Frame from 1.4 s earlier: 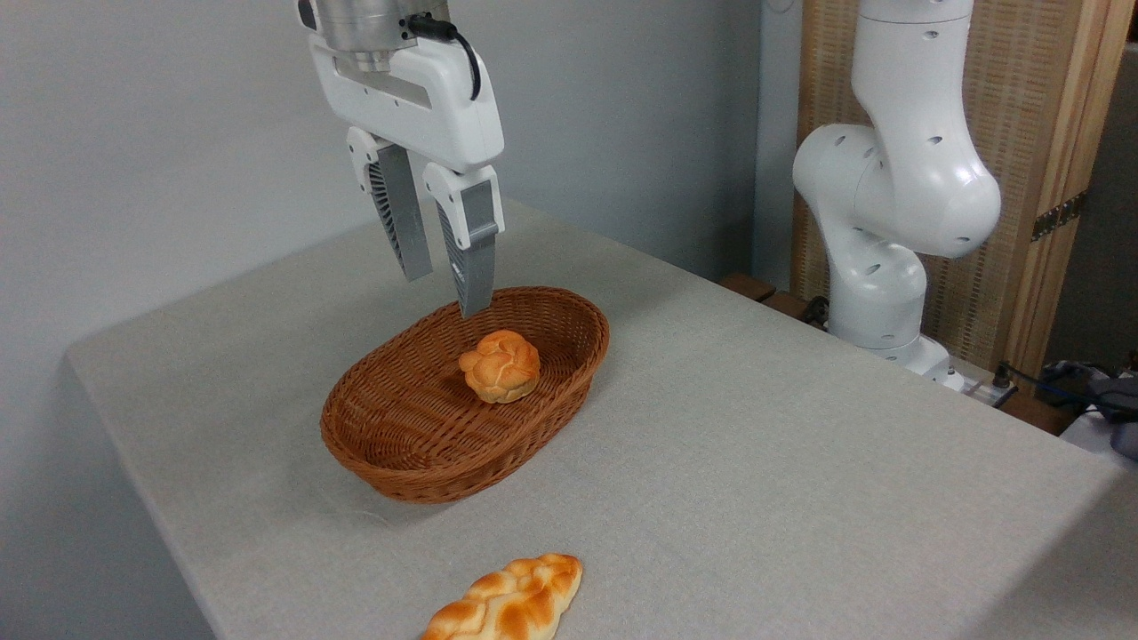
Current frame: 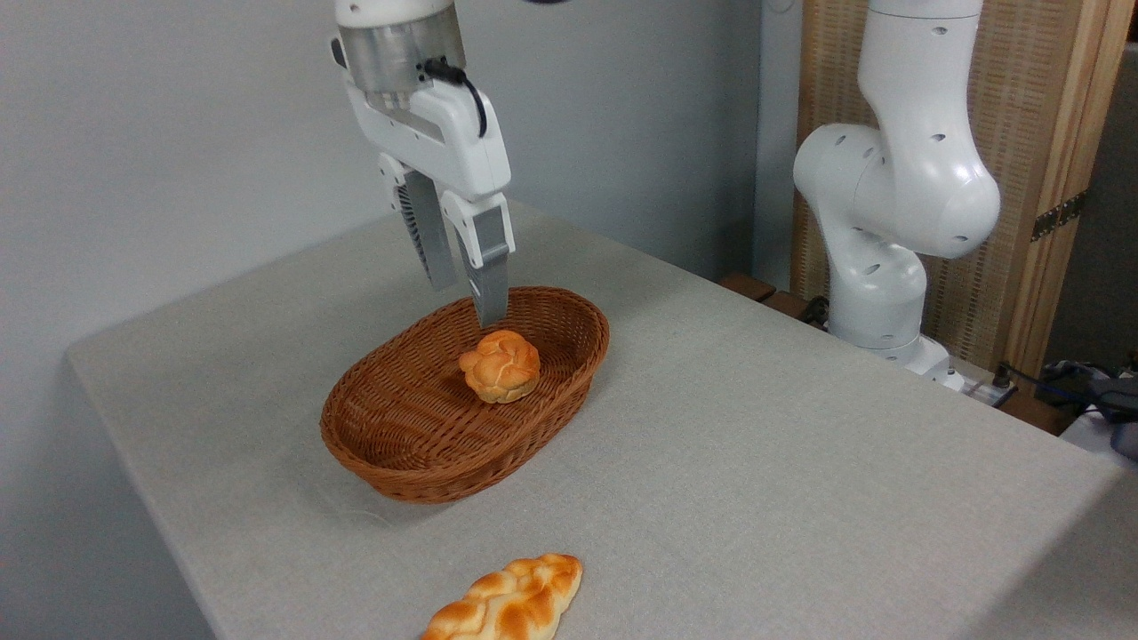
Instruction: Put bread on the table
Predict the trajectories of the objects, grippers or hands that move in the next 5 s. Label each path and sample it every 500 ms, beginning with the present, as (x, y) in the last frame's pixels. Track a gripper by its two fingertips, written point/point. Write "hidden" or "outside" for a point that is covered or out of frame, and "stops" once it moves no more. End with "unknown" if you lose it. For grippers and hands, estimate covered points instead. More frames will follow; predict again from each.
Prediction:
round knotted bread roll: (500, 366) (500, 366) (501, 368) (501, 370) (501, 369) (501, 368) (500, 367) (492, 360) (500, 344) (520, 333) (577, 344)
robot gripper: (493, 324)/(443, 288) (507, 350)/(475, 318) (510, 364)/(481, 332) (514, 377)/(487, 347) (509, 372)/(493, 352) (507, 370)/(496, 356) (505, 368)/(494, 354) (496, 361)/(487, 347) (504, 345)/(494, 332) (526, 332)/(515, 321) (582, 339)/(570, 329)

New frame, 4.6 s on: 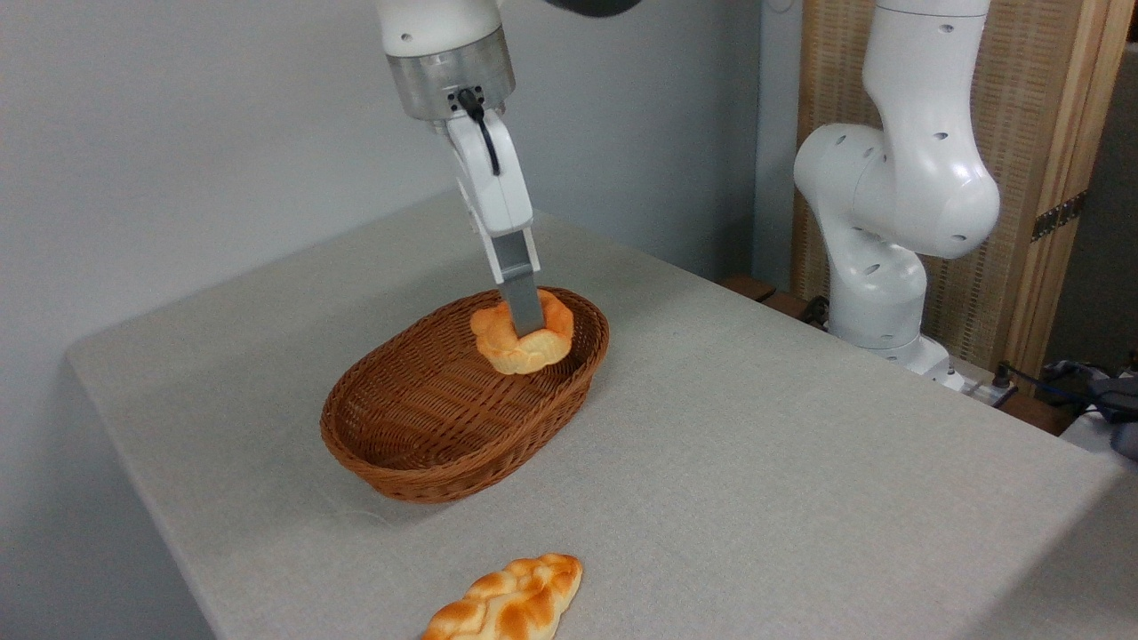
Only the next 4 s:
round knotted bread roll: (523, 332) (590, 347) (615, 396) (639, 444) (647, 462) stops
robot gripper: (530, 331)/(519, 320) (596, 341)/(583, 331) (624, 349)/(600, 327) (652, 356)/(616, 323) (617, 344)/(570, 308) (540, 319)/(482, 285) (477, 305)/(416, 268) stops

